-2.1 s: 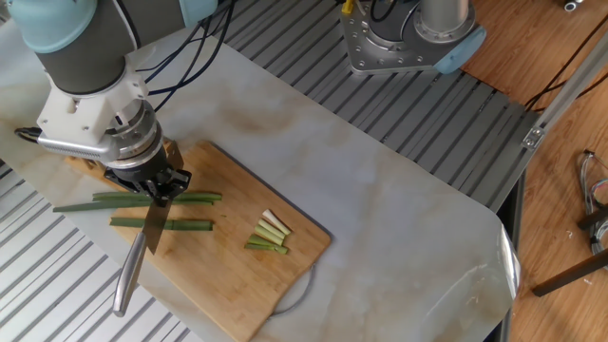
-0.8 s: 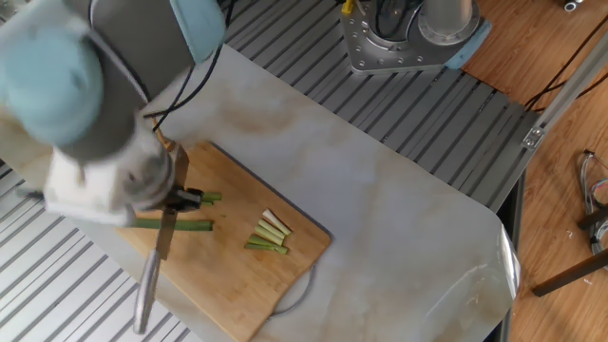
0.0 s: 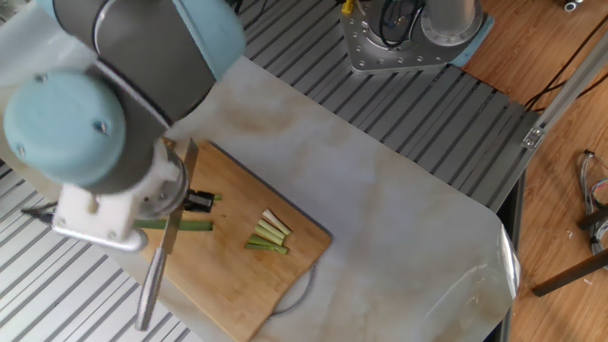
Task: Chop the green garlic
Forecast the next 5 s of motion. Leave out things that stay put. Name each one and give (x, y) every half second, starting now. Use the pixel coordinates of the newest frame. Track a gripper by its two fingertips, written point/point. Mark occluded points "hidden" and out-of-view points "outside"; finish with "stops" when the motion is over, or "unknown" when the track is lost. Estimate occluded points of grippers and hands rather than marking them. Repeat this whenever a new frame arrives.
steel kitchen knife: (168, 234) (162, 230) (155, 226) (159, 245) (167, 268) (181, 280) (191, 287) (167, 269) (148, 247) (143, 241) (143, 243)
gripper: (181, 201)/(180, 200) (177, 187)/(176, 187) (174, 197)/(173, 197) (177, 216)/(176, 216) (184, 237)/(183, 237) (200, 253)/(199, 253) (206, 260)/(205, 260) (184, 243)/(184, 243) (165, 216)/(164, 216) (146, 209)/(146, 209) (151, 216)/(150, 216)

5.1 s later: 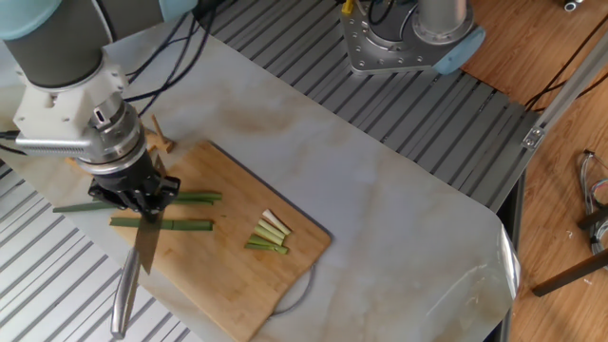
steel kitchen knife: (143, 243) (149, 239) (155, 242) (164, 249) (170, 254) (168, 254) (154, 239) (144, 225) (136, 230) (128, 247) (120, 264)
tapered green garlic stalk: (159, 197) (159, 197) (161, 197) (166, 197) (170, 197) stops
gripper: (154, 216)/(154, 216) (161, 215)/(160, 215) (169, 215)/(168, 215) (178, 221)/(177, 221) (184, 227)/(183, 227) (185, 229)/(185, 228) (171, 216)/(170, 216) (160, 197)/(160, 196) (150, 196)/(149, 196) (142, 221)/(141, 221) (134, 240)/(133, 239)

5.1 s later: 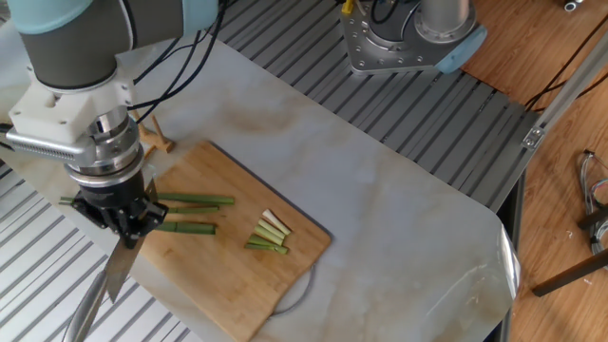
steel kitchen knife: (118, 267) (120, 273) (120, 270) (120, 269) (123, 267) (128, 265) (129, 267) (131, 267) (118, 265) (115, 263) (113, 263)
gripper: (133, 241)/(132, 241) (133, 248)/(132, 248) (134, 244)/(133, 244) (134, 243)/(134, 243) (138, 240)/(138, 240) (142, 240)/(141, 240) (144, 241)/(143, 241) (147, 240)/(146, 240) (135, 238)/(134, 238) stops

